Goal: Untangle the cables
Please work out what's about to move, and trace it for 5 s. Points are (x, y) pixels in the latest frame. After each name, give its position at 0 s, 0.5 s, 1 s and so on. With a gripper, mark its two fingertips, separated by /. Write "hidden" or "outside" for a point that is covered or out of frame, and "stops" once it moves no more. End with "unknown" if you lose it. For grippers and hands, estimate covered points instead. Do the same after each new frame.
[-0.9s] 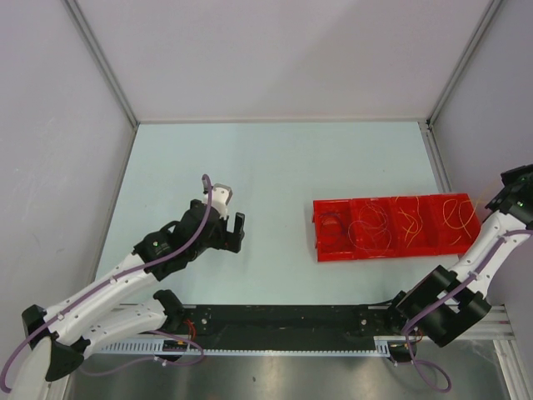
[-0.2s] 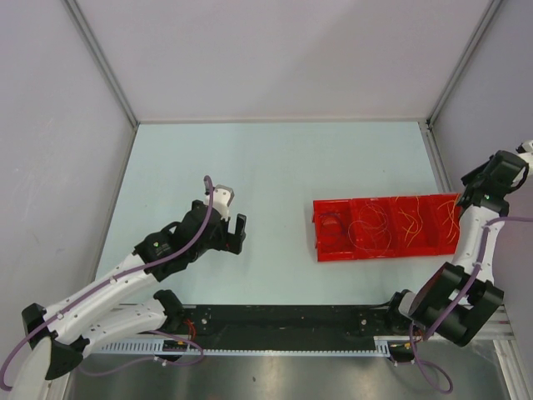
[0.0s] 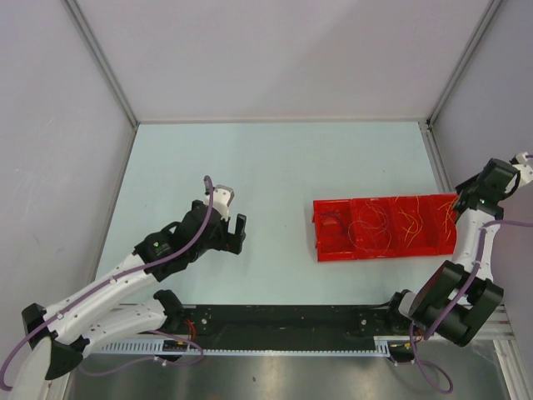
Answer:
yellow cable: (451, 217) (453, 218) (452, 218) (452, 217) (452, 214) (448, 213) (443, 214) (436, 216) (437, 216) (442, 215) (456, 217)
robot's right gripper: (470, 188)/(470, 188) (449, 215)/(449, 215) (451, 211)/(451, 213) (462, 171)/(466, 184) (467, 173)/(473, 187) (447, 213)/(452, 229) (459, 197)/(464, 213) (432, 205)/(438, 221) (427, 219)/(429, 227) (447, 222)/(447, 222) (476, 222)/(476, 222)

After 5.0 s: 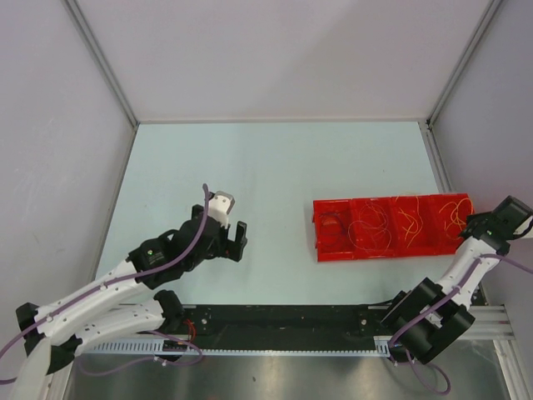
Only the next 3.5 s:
robot's left gripper: (217, 228)/(246, 240) (217, 229)/(246, 240) (217, 229)/(245, 240) (215, 228)/(244, 240) (212, 226)/(241, 237) (209, 225)/(239, 234) (199, 229)/(229, 236) (195, 227)/(225, 234)
robot's right gripper: (476, 222)/(476, 222) (458, 222)/(458, 223) (455, 205)/(468, 227) (418, 194)/(435, 218) (366, 191)/(386, 206) (321, 224)/(348, 226) (329, 238)/(359, 242) (336, 235)/(366, 242)

